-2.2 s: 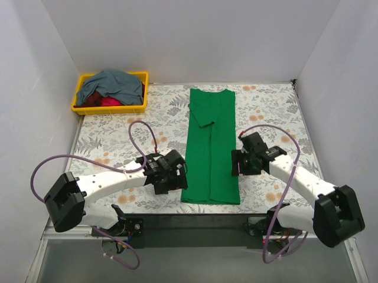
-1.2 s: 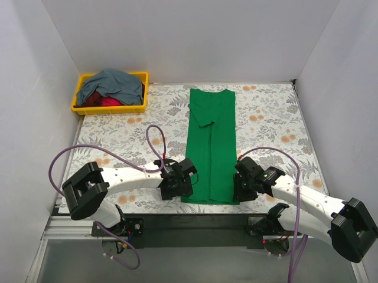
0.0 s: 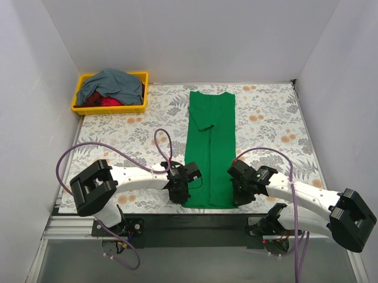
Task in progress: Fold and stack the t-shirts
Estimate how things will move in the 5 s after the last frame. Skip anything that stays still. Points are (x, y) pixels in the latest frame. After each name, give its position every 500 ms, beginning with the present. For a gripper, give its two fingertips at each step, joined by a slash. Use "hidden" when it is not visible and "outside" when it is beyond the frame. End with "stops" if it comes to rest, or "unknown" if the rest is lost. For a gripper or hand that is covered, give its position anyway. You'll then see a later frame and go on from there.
green t-shirt: (211, 152) (207, 150) (207, 141) stops
robot's left gripper: (182, 204)/(184, 204) (181, 193)/(183, 193) (181, 157)/(183, 157) (183, 145)/(184, 145) (183, 143)/(184, 142) (183, 143)/(185, 143) (176, 142)/(186, 140) (193, 157)/(195, 157) (191, 167)/(192, 167) (187, 166)/(193, 165) (185, 157)/(188, 157)
robot's right gripper: (236, 205)/(236, 205) (236, 192)/(236, 192) (234, 149)/(234, 149) (235, 141)/(235, 141) (234, 143)/(234, 143) (234, 144)/(234, 144) (231, 143)/(238, 141) (219, 147)/(219, 147) (216, 148)/(216, 148) (220, 117)/(221, 117) (205, 142)/(205, 142)

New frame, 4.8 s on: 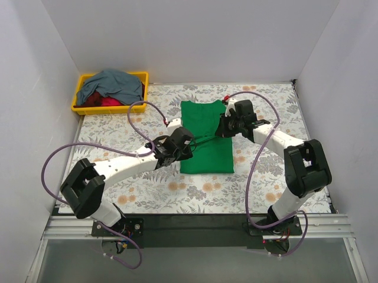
robot's left gripper: (187, 153)/(191, 152) (184, 168)/(186, 168) (182, 176)/(184, 175) (184, 140)/(187, 139) (189, 138)/(190, 138) (184, 135)/(187, 134) (186, 165)/(188, 164) (182, 177)/(183, 176) (176, 169)/(178, 167) (168, 174)/(177, 169) (175, 167)/(187, 163)
robot's right gripper: (215, 134)/(215, 133) (194, 149)/(195, 149) (190, 124)/(191, 124) (212, 130)/(214, 130) (221, 135)/(222, 135) (225, 134)/(227, 134) (218, 167)/(219, 167) (225, 169)/(226, 169) (201, 158)/(202, 158) (200, 165)/(201, 166) (213, 155)/(222, 154)

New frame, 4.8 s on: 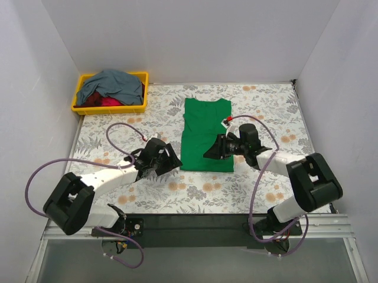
green t-shirt: (207, 136) (207, 136) (207, 136) (207, 136) (207, 136) (207, 136) (203, 150) (197, 172) (196, 172) (194, 167) (193, 166)
robot's left gripper: (171, 169)/(182, 164) (177, 167)/(188, 165) (179, 168)/(187, 167) (185, 168)/(186, 168) (185, 169)/(186, 168) (185, 169)/(186, 169) (182, 176)/(184, 176) (173, 233)/(175, 233) (172, 191)/(174, 190) (166, 168)/(168, 167) (164, 161)/(166, 160)
robot's right gripper: (203, 155)/(207, 154) (226, 159)/(239, 158) (230, 168)/(244, 166) (230, 171)/(242, 171) (230, 170)/(238, 170) (229, 167)/(235, 167) (230, 170)/(230, 170) (236, 219)/(236, 219) (231, 183)/(231, 183) (224, 156)/(224, 156) (216, 148)/(216, 148)

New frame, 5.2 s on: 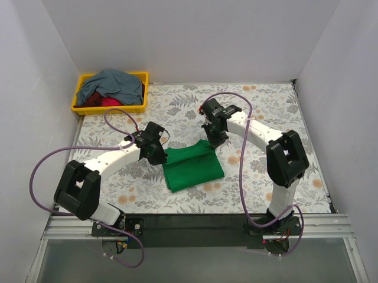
green t-shirt: (193, 166) (193, 165) (193, 164) (193, 164) (193, 163) (193, 159) stops
robot's left gripper: (164, 162)/(165, 161) (166, 158)/(167, 157) (164, 158)/(167, 157) (161, 155)/(173, 149) (170, 150)/(174, 148) (169, 142)/(173, 139) (172, 145)/(182, 139) (173, 174)/(174, 173) (169, 169)/(171, 168) (162, 166)/(164, 164) (160, 162)/(163, 160)
robot's right gripper: (214, 147)/(214, 147) (216, 151)/(216, 151) (216, 147)/(216, 147) (212, 145)/(217, 144) (200, 146)/(203, 146) (207, 141)/(209, 142) (206, 142)/(208, 142) (210, 169)/(211, 170) (191, 164)/(193, 164) (184, 171)/(185, 172) (196, 128)/(198, 129)

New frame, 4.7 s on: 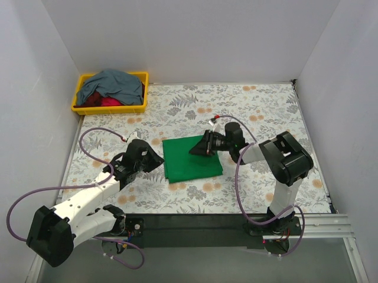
green t-shirt: (191, 158) (192, 159) (194, 158) (196, 156) (194, 156) (179, 155) (132, 149) (107, 144) stops
robot's left gripper: (161, 161)/(164, 159) (159, 163)/(163, 161) (155, 166)/(167, 160) (158, 168)/(172, 162) (168, 169)/(175, 167) (149, 162)/(151, 161) (103, 153)/(104, 152) (79, 150)/(86, 145) (117, 133)/(129, 127) (130, 143)/(137, 141) (129, 148)/(137, 146)
robot's right gripper: (189, 151)/(190, 152) (202, 134)/(203, 136) (213, 129)/(216, 131) (233, 145)/(247, 146) (238, 159)/(252, 159) (237, 161)/(252, 161) (236, 163)/(250, 162) stops

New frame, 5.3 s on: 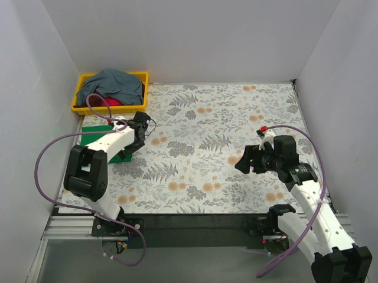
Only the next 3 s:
green t-shirt: (105, 144) (99, 142) (97, 141) (95, 141) stops
robot's left gripper: (121, 157)/(132, 149) (114, 167)/(123, 157) (108, 160)/(118, 152) (103, 167)/(111, 158) (105, 165)/(118, 150) (83, 133)/(100, 117) (82, 154)/(102, 141)
robot's right gripper: (235, 165)/(248, 163) (235, 165)/(248, 163) (235, 166)/(247, 164) (234, 166)/(247, 164) (238, 164)/(252, 162) (268, 145)/(292, 143) (282, 149)/(308, 149)

